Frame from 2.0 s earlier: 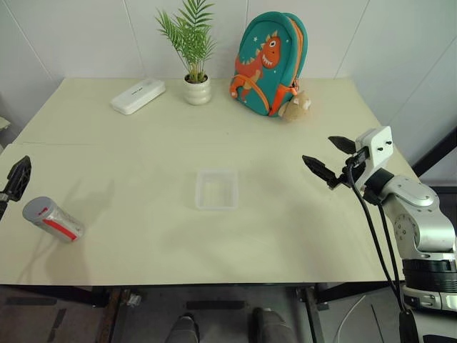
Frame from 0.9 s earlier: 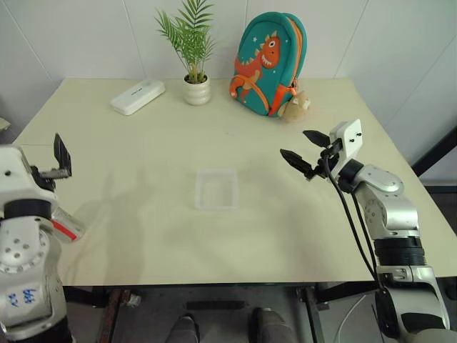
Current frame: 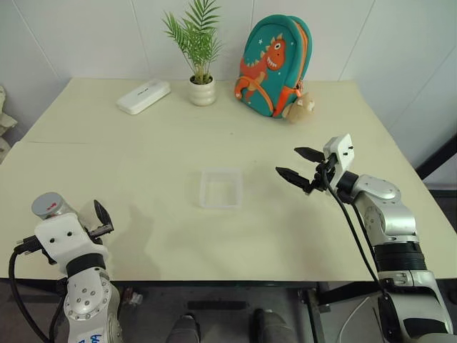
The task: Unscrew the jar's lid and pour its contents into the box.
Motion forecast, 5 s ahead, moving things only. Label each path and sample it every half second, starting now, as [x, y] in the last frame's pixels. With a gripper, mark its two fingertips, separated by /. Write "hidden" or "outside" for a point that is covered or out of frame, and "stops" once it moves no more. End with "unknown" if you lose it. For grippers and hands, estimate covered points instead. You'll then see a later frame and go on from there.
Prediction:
silver jar with red stripe: [64, 217] [64, 217] [64, 217] [64, 217] [64, 217] [56, 219] [59, 217] [57, 214] [66, 204] [121, 196] [176, 188]
round grey lid: [48, 205] [48, 205] [48, 205] [48, 205] [48, 205] [36, 209] [44, 207] [43, 204] [53, 192] [113, 182] [173, 172]
left gripper: [95, 199]/[50, 217] [100, 207]/[56, 224] [92, 212]/[49, 231] [84, 218]/[41, 239] [76, 208]/[36, 227] [54, 203]/[30, 219] [63, 201]/[37, 218] [62, 200]/[37, 215] [72, 191]/[47, 204] [129, 190]/[113, 190] [187, 188]/[178, 176]
right gripper: [276, 168]/[293, 149] [273, 179]/[283, 152] [274, 184]/[280, 155] [272, 186]/[277, 156] [272, 185]/[278, 155] [269, 184]/[276, 154] [268, 182]/[276, 153] [268, 181]/[276, 152] [265, 179]/[275, 150] [246, 176]/[262, 148] [226, 172]/[250, 146]

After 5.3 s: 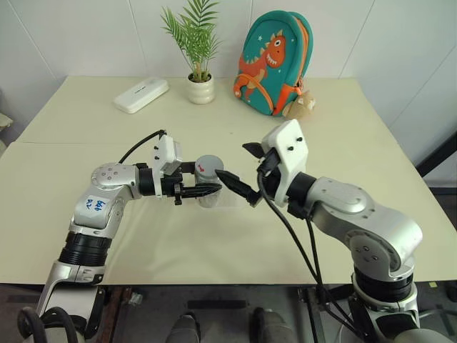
silver jar with red stripe: [209, 184] [213, 183] [216, 184] [217, 185] [218, 189] [218, 192] [218, 193] [215, 192] [213, 192] [210, 192] [207, 192]
round grey lid: [209, 166] [213, 166] [216, 166] [217, 167] [218, 171] [219, 176] [218, 176] [216, 175] [213, 175] [210, 176] [206, 175]
left gripper: [222, 187]/[217, 168] [225, 187]/[221, 167] [228, 187]/[223, 167] [229, 190]/[225, 169] [229, 196]/[226, 173] [229, 202]/[228, 177] [228, 203]/[228, 178] [227, 202]/[225, 177] [224, 202]/[223, 177] [222, 201]/[220, 177] [220, 199]/[216, 177]
right gripper: [215, 170]/[242, 145] [205, 171]/[230, 149] [199, 171]/[220, 152] [196, 176]/[214, 154] [194, 186]/[208, 158] [191, 197]/[202, 162] [183, 200]/[192, 159] [183, 193]/[195, 153] [185, 188]/[198, 153] [194, 188]/[205, 153] [211, 183]/[223, 146]

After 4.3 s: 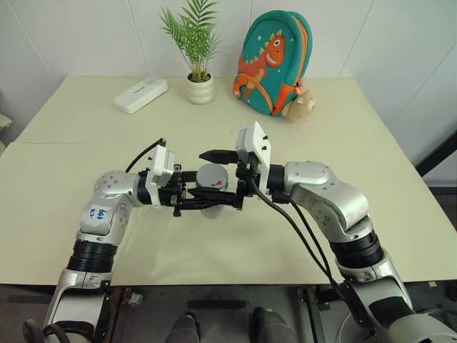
left gripper: [224, 202]/[222, 177] [221, 200]/[218, 177] [219, 198]/[215, 176] [223, 197]/[219, 175] [224, 198]/[221, 174] [224, 197]/[221, 174] [224, 196]/[221, 173] stops
right gripper: [187, 190]/[199, 156] [204, 185]/[216, 149] [212, 180]/[225, 143] [184, 175]/[201, 140] [183, 182]/[197, 148] [191, 184]/[204, 149] [194, 181]/[208, 146] [195, 179]/[209, 143] [196, 176]/[211, 139] [181, 180]/[195, 143] [186, 178]/[200, 143]

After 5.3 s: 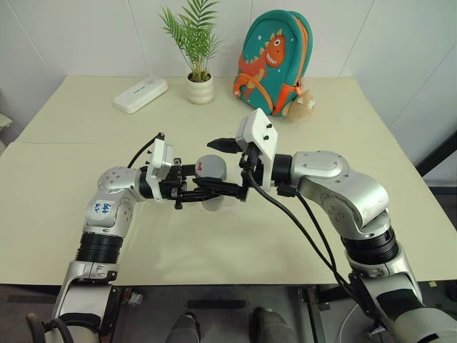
silver jar with red stripe: [211, 185] [211, 185] [211, 185] [212, 185] [212, 185] [212, 185] [212, 185] [212, 185] [212, 185] [210, 186] [178, 158]
round grey lid: [211, 166] [211, 167] [211, 168] [211, 168] [211, 168] [211, 168] [211, 168] [211, 169] [210, 166] [236, 141] [292, 169]
left gripper: [224, 193]/[221, 170] [224, 193]/[221, 170] [224, 194]/[221, 171] [224, 194]/[221, 171] [225, 194]/[221, 171] [225, 194]/[221, 171] [225, 194]/[221, 171] [226, 193]/[221, 171] [225, 192]/[221, 170] [223, 193]/[219, 171] [192, 165]/[185, 144]
right gripper: [192, 179]/[206, 144] [194, 184]/[208, 147] [195, 188]/[210, 150] [198, 187]/[212, 149] [200, 187]/[214, 149] [202, 187]/[215, 148] [198, 187]/[211, 149] [201, 181]/[208, 154] [200, 179]/[207, 152] [225, 152]/[234, 127] [282, 174]/[297, 156]

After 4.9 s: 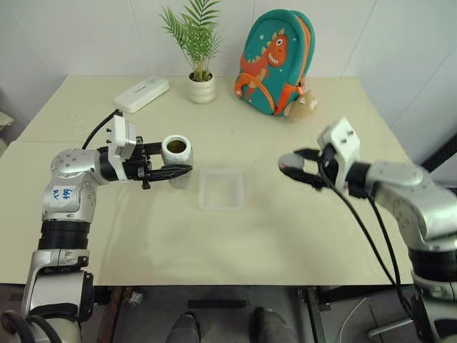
silver jar with red stripe: [179, 161] [174, 145] [192, 144] [216, 142] [229, 138] [236, 136] [213, 133] [166, 134] [162, 149] [175, 164] [170, 166]
round grey lid: [291, 163] [294, 194] [296, 206] [297, 206] [300, 207] [302, 207] [300, 206] [296, 204] stops
left gripper: [193, 168]/[186, 146] [189, 153]/[182, 132] [205, 141]/[193, 142] [231, 140]/[219, 145] [244, 146]/[237, 140] [250, 148]/[244, 139] [225, 135]/[216, 137] [176, 124]/[160, 133] [175, 144]/[157, 138] [187, 160]/[172, 152] [182, 163]/[168, 153]
right gripper: [279, 169]/[293, 152] [291, 194]/[311, 176] [303, 215]/[318, 188] [316, 211]/[328, 180] [320, 197]/[334, 168] [315, 189]/[330, 162] [310, 187]/[324, 160] [308, 188]/[322, 160] stops

